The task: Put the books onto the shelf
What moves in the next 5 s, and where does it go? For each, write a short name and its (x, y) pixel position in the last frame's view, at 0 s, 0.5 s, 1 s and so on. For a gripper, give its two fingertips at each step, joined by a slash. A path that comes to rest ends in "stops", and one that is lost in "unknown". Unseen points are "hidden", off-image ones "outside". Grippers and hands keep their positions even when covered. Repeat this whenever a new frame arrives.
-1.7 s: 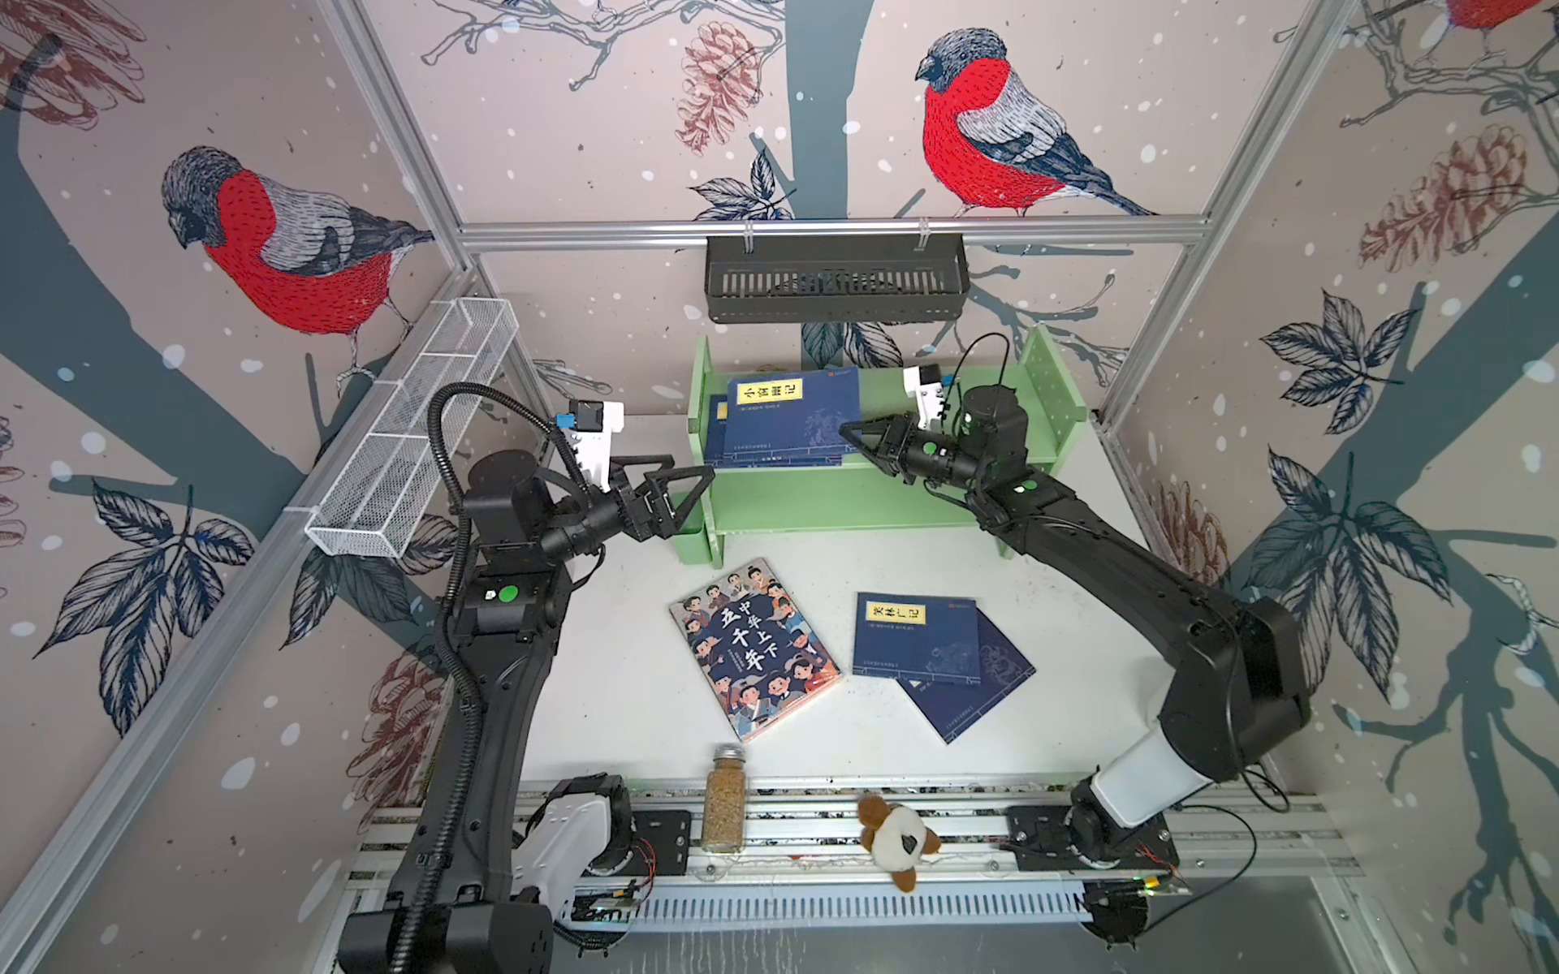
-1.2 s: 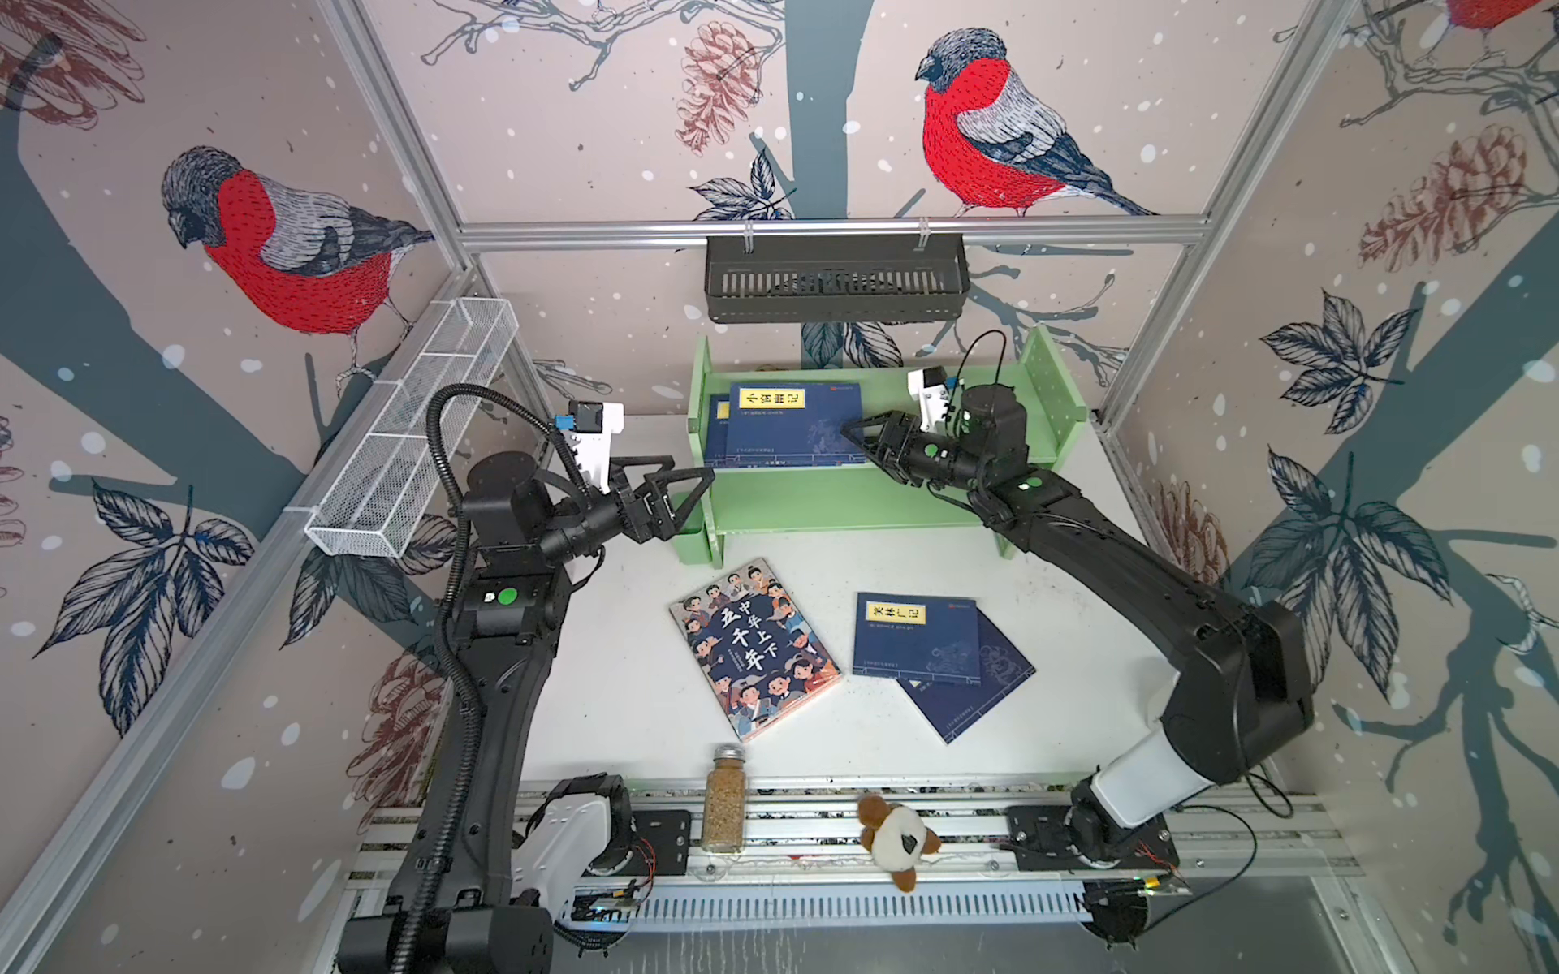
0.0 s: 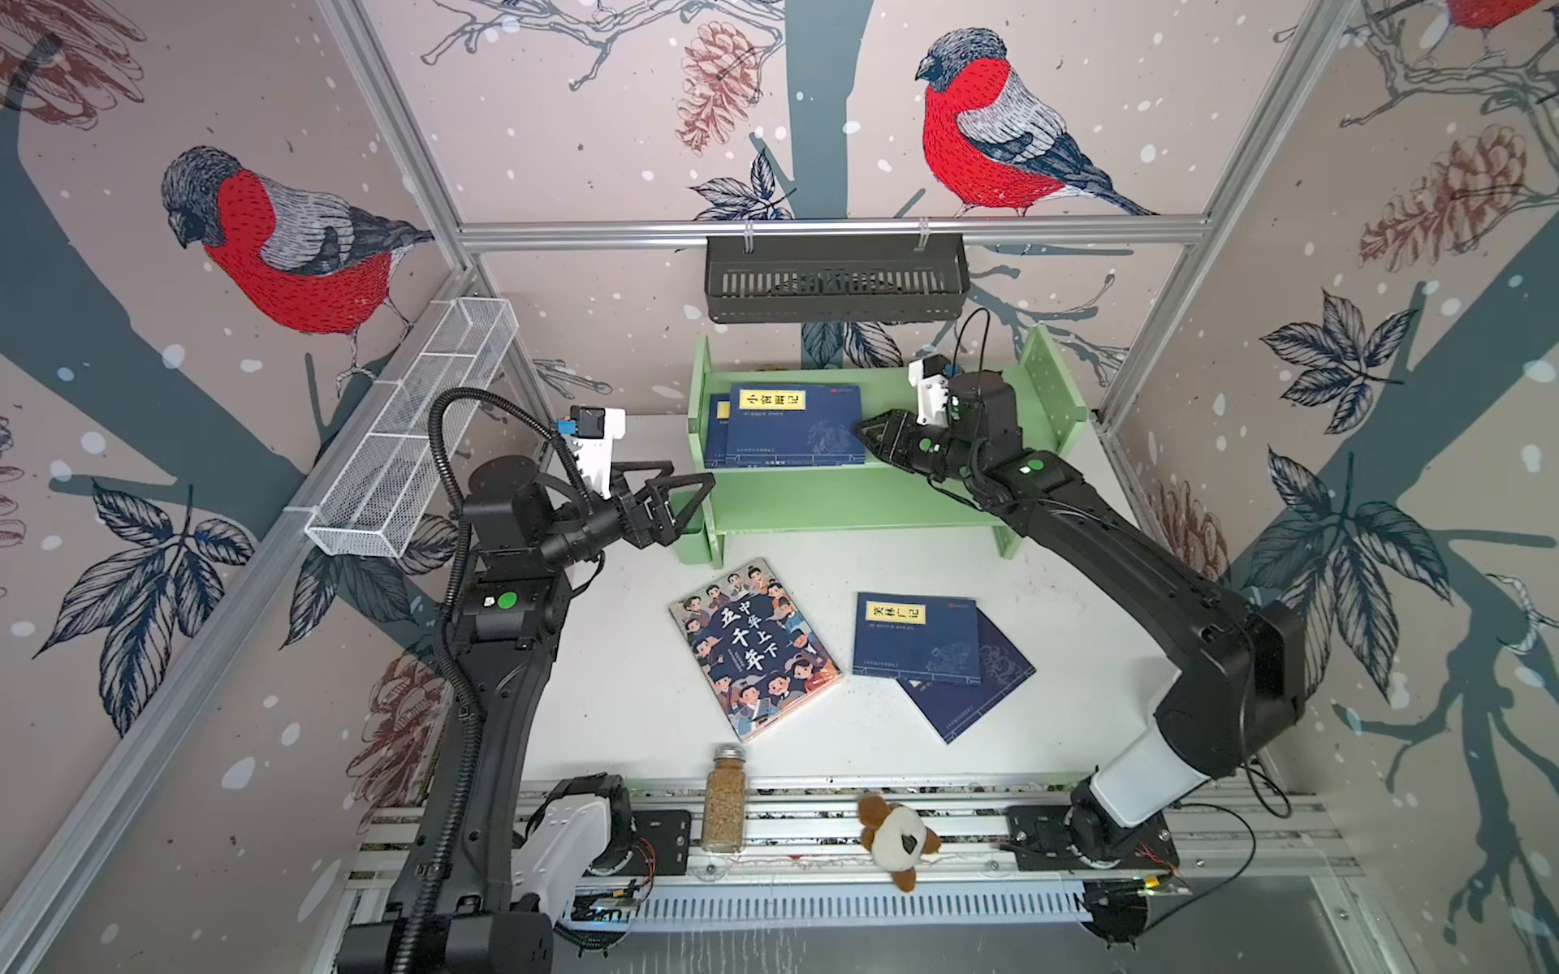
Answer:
robot's left gripper: (673, 464)/(711, 478) (667, 464)/(708, 476) (646, 466)/(695, 476) (642, 482)/(691, 495) (656, 471)/(704, 487) (668, 466)/(711, 481) stops
robot's right gripper: (854, 428)/(865, 433) (849, 429)/(858, 433) (839, 428)/(848, 432) (833, 425)/(841, 429) (838, 422)/(848, 426) (857, 454)/(866, 456) (849, 460)/(862, 460) (840, 463)/(855, 462) (834, 463)/(848, 462) stops

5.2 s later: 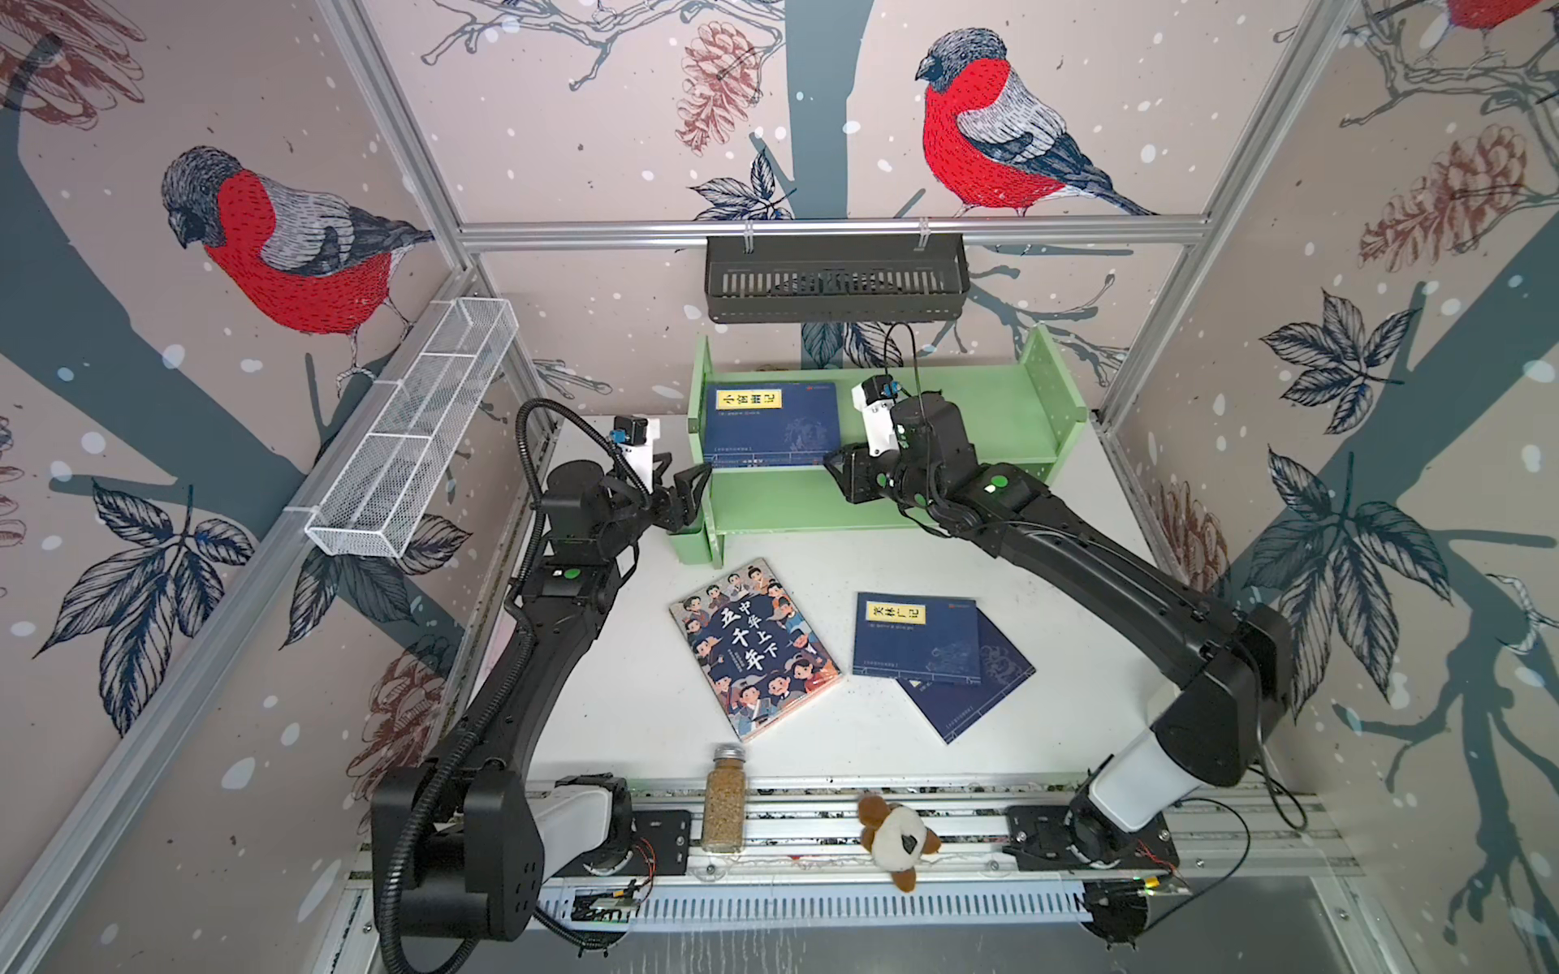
robot's left gripper: (673, 456)/(709, 466) (668, 458)/(709, 470) (661, 472)/(706, 487) (676, 490)/(719, 502) (699, 524)/(736, 537) (707, 534)/(740, 545) (735, 565)/(756, 579) (737, 559)/(757, 575) stops
robot's right gripper: (825, 460)/(842, 457) (829, 461)/(853, 457) (855, 454)/(879, 453) (900, 536)/(921, 535) (953, 596)/(979, 606) (977, 619)/(1001, 635) (968, 638)/(989, 656) (947, 635)/(966, 650) (948, 648)/(960, 658) (945, 654)/(952, 661) (947, 650)/(947, 651)

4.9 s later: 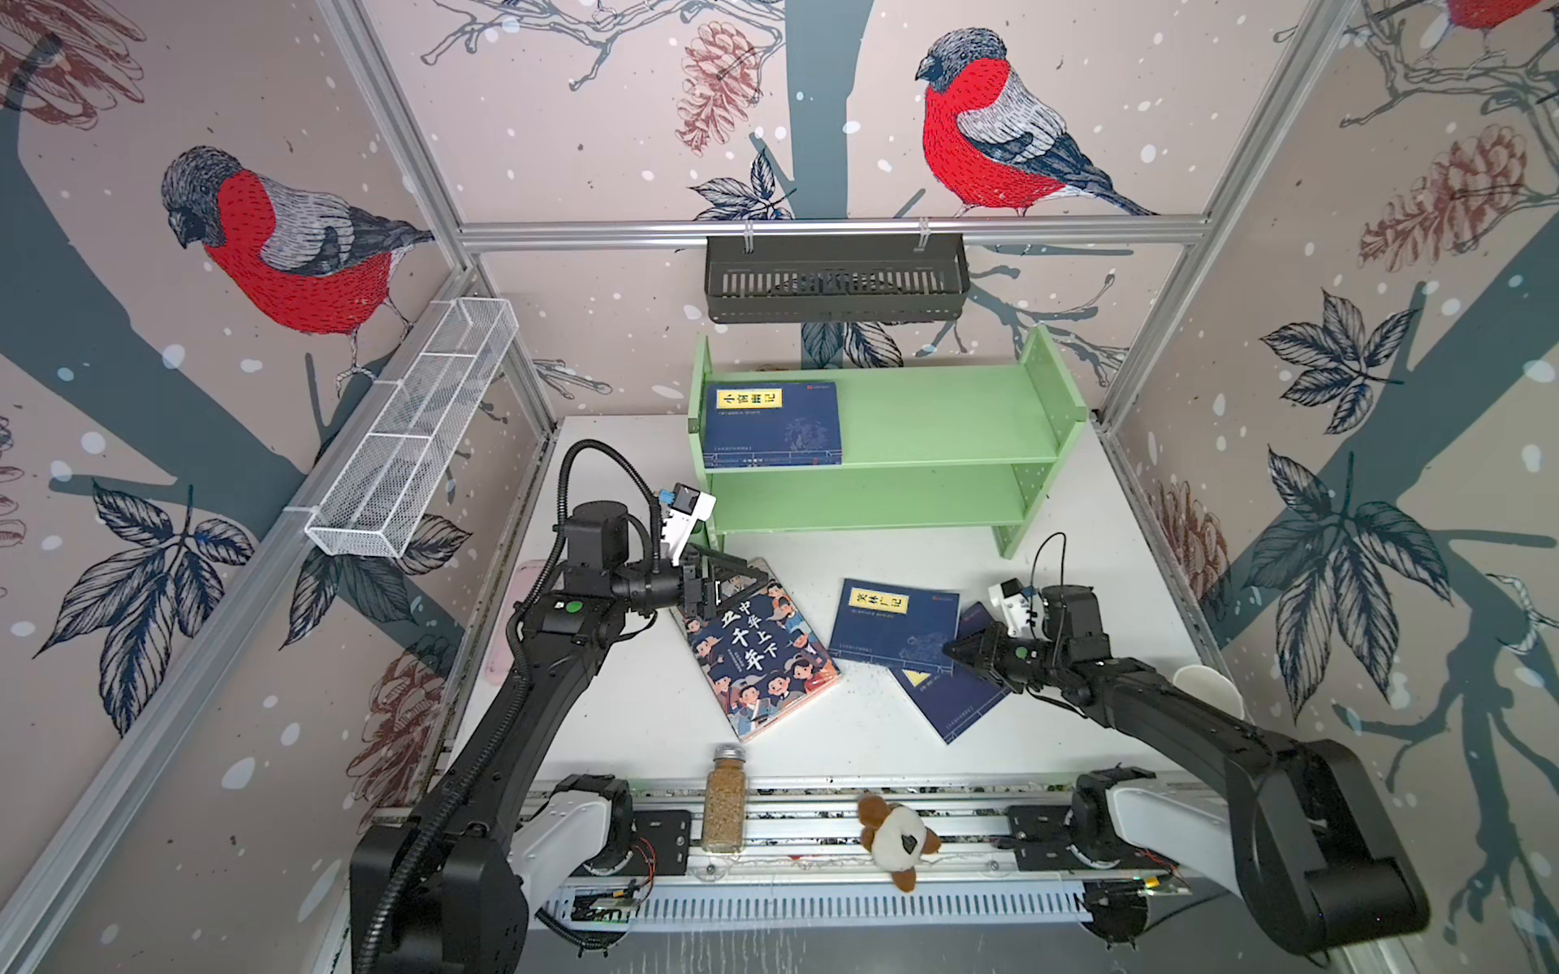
blue book with yellow label: (894, 626) (896, 597) (888, 582) (856, 565) (833, 549) (820, 534) (806, 519) (810, 497) (818, 472) (824, 423) (816, 402)
robot's left gripper: (747, 564)/(766, 578) (749, 561)/(767, 574) (748, 566)/(765, 575) (752, 569)/(760, 581) (756, 566)/(758, 574) (757, 550)/(757, 551) (756, 532)/(756, 533) (749, 517)/(749, 520) (727, 497)/(730, 505) (699, 454)/(721, 471) (688, 434)/(716, 447)
robot's right gripper: (946, 650)/(948, 652) (949, 621)/(951, 623) (950, 609)/(951, 610) (925, 588)/(925, 588) (891, 571)/(891, 570) (871, 553)/(873, 549) (868, 540)/(868, 537) (863, 526)/(863, 524) (880, 496)/(880, 494) (886, 447)/(887, 447) (868, 420)/(869, 421)

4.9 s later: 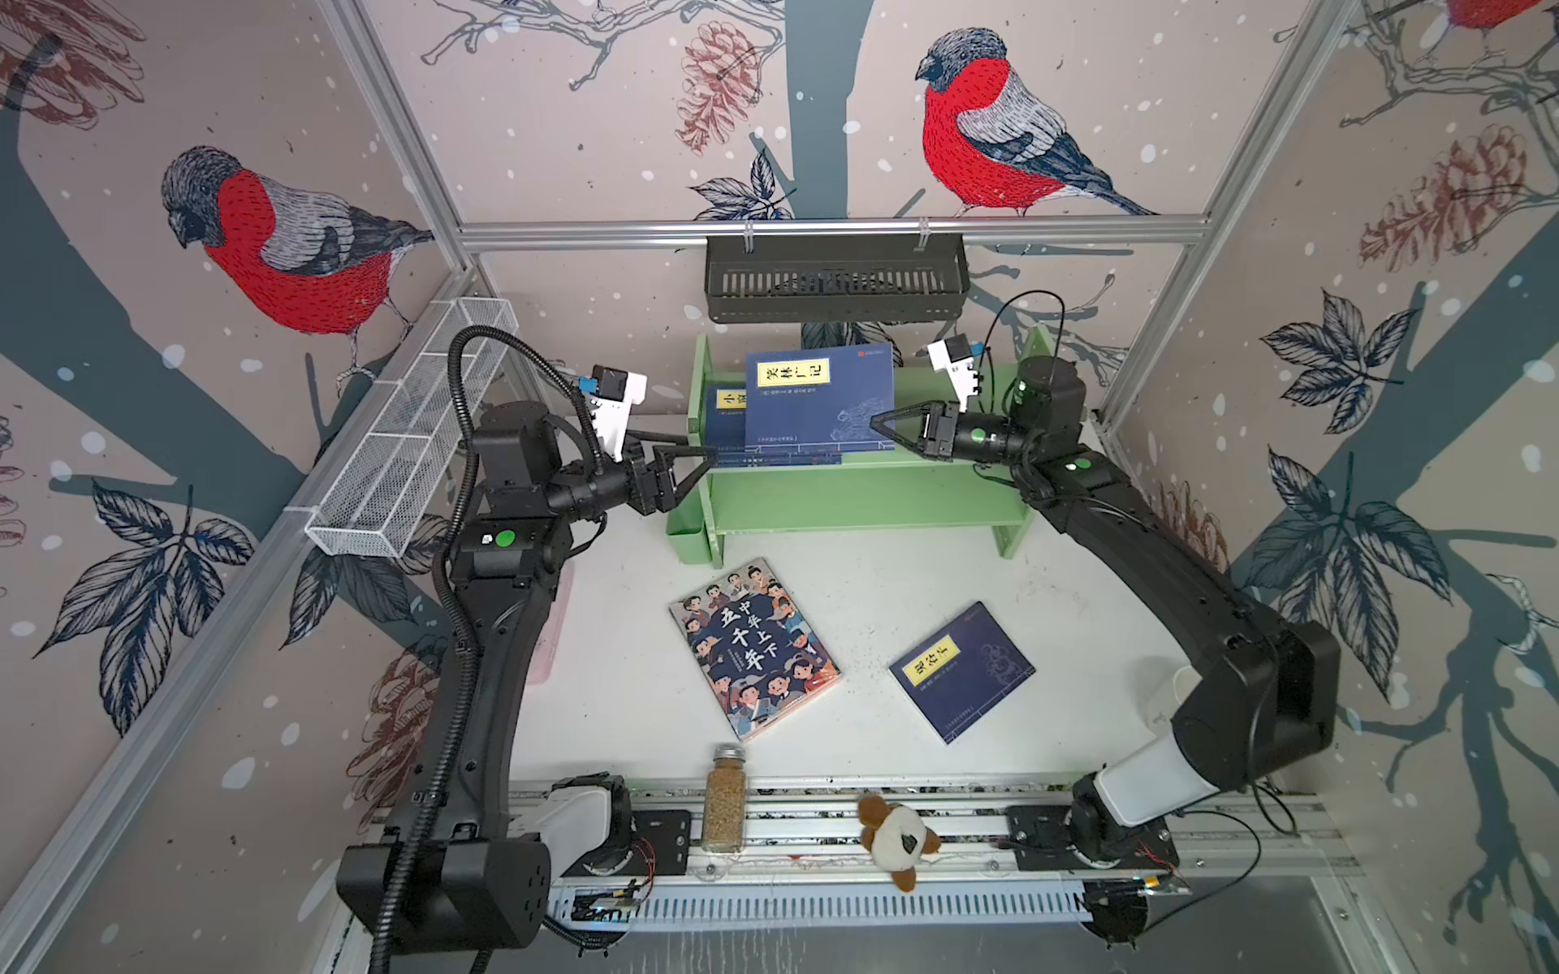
blue book with yellow label: (818, 402) (805, 404) (796, 409) (796, 413) (796, 414) (796, 414) (791, 414) (786, 414) stops
robot's left gripper: (688, 440)/(715, 452) (693, 430)/(718, 441) (696, 436)/(720, 448) (697, 437)/(721, 449) (697, 438)/(721, 450) (697, 442)/(721, 454) (697, 443)/(721, 456) (695, 442)/(720, 455) (669, 446)/(705, 463) (678, 466)/(713, 485) (684, 459)/(718, 476)

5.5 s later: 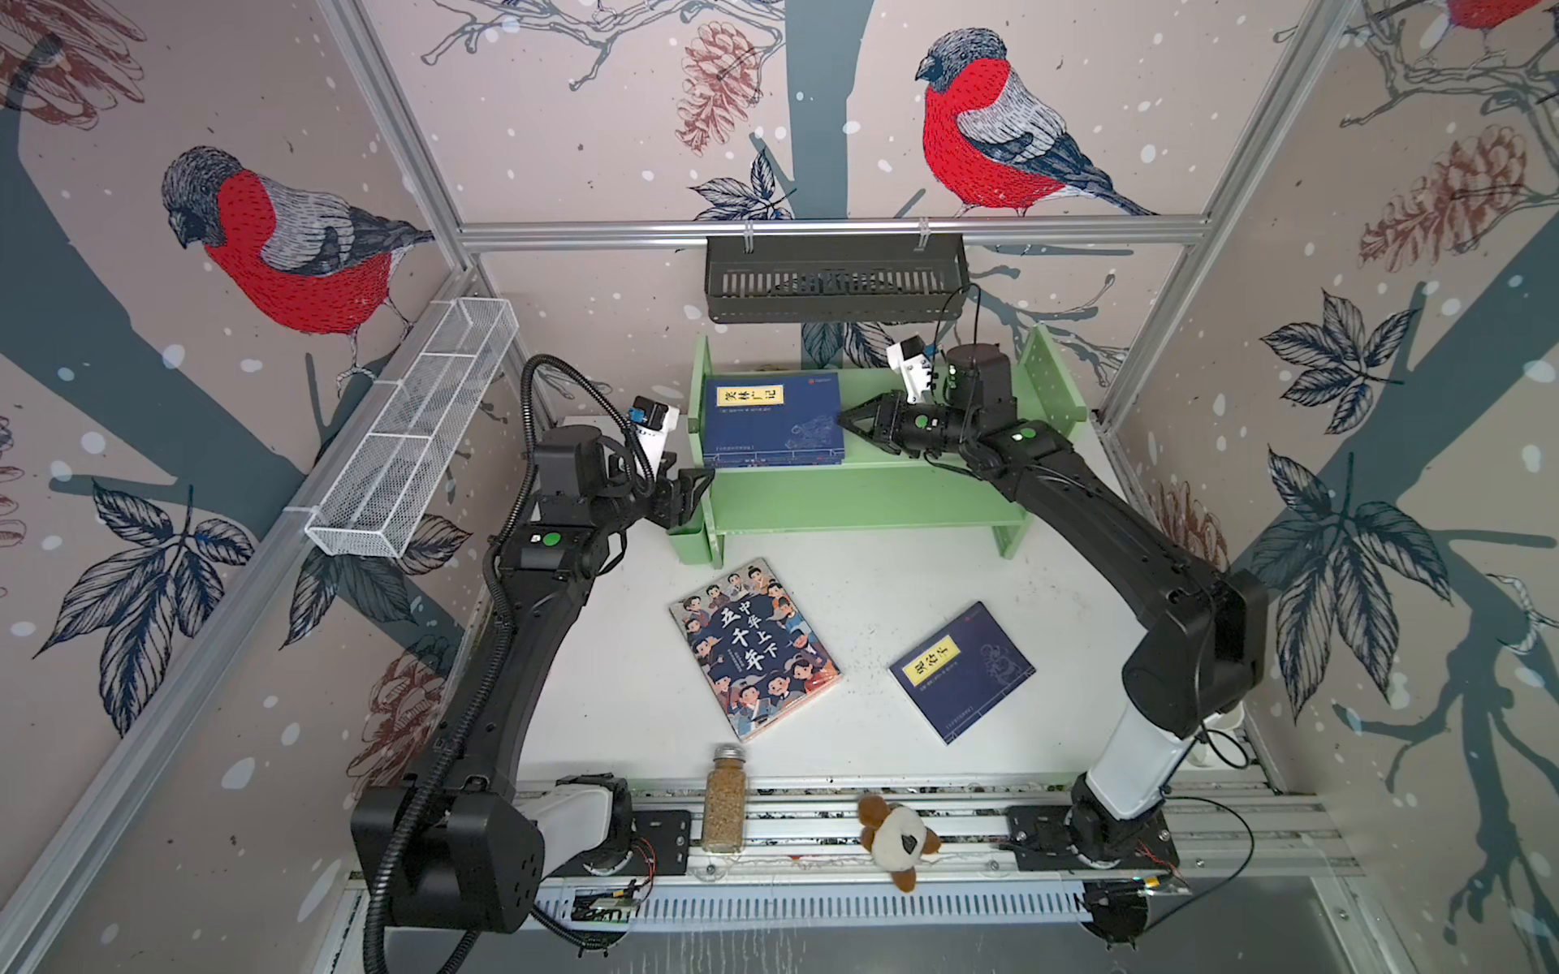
robot's left gripper: (677, 456)/(712, 472) (677, 456)/(710, 470) (678, 456)/(707, 469) (677, 452)/(708, 466) (678, 454)/(706, 466) (679, 454)/(702, 464) (671, 455)/(706, 471) (684, 491)/(725, 514) (712, 516)/(745, 537) (723, 534)/(751, 551) (731, 555)/(756, 561)
robot's right gripper: (837, 418)/(841, 421) (834, 418)/(839, 421) (833, 415)/(839, 418) (833, 412)/(838, 416) (833, 412)/(838, 415) (833, 412)/(838, 415) (835, 410)/(843, 415) (896, 455)/(911, 461) (935, 589)/(958, 601) (964, 652)/(990, 675) (960, 688)/(981, 716)

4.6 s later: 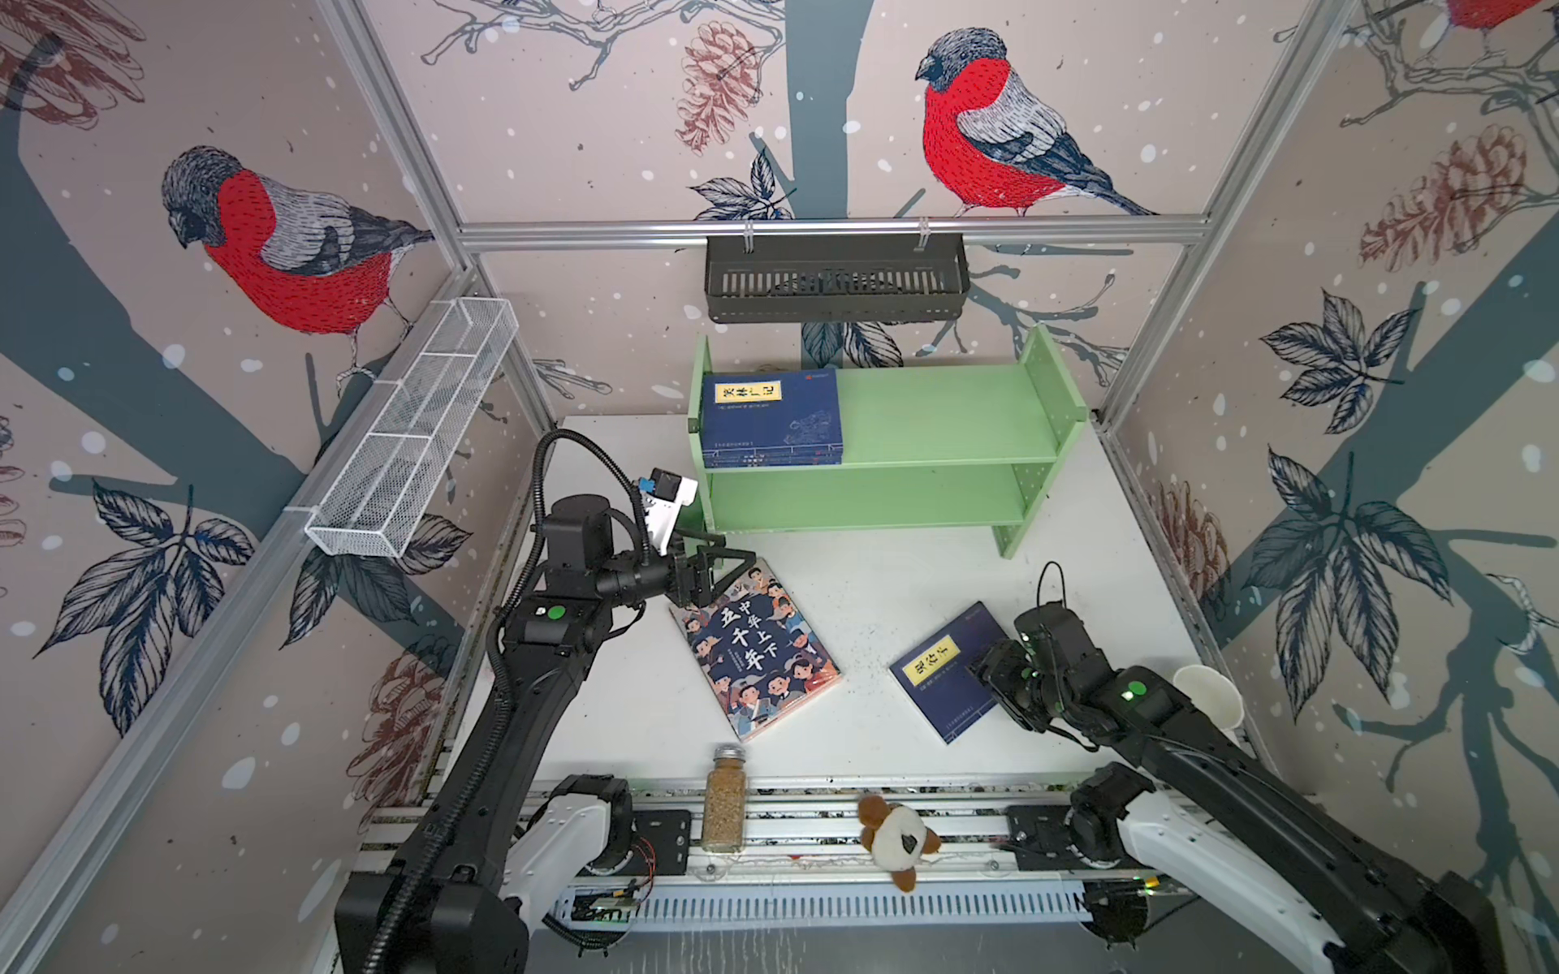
blue book with yellow label: (962, 672) (960, 670) (960, 670) (960, 670) (950, 653) (950, 646) stops
robot's left gripper: (726, 541)/(753, 557) (732, 555)/(756, 558) (742, 565)/(766, 565) (758, 570)/(781, 569) (783, 589)/(805, 586) (809, 609)/(831, 614) (851, 636)/(873, 644) (865, 646)/(892, 648) (876, 655)/(903, 655) (884, 654)/(910, 655) (873, 644)/(903, 648)
robot's right gripper: (968, 665)/(992, 691) (956, 684)/(976, 713) (952, 679)/(971, 707) (952, 704)/(973, 733) (917, 682)/(936, 709) (928, 621)/(953, 639) (1004, 622)/(1027, 644) (1010, 623)/(1034, 643) (1003, 640)/(1026, 661) (989, 644)/(1011, 663) (986, 648)/(1010, 667)

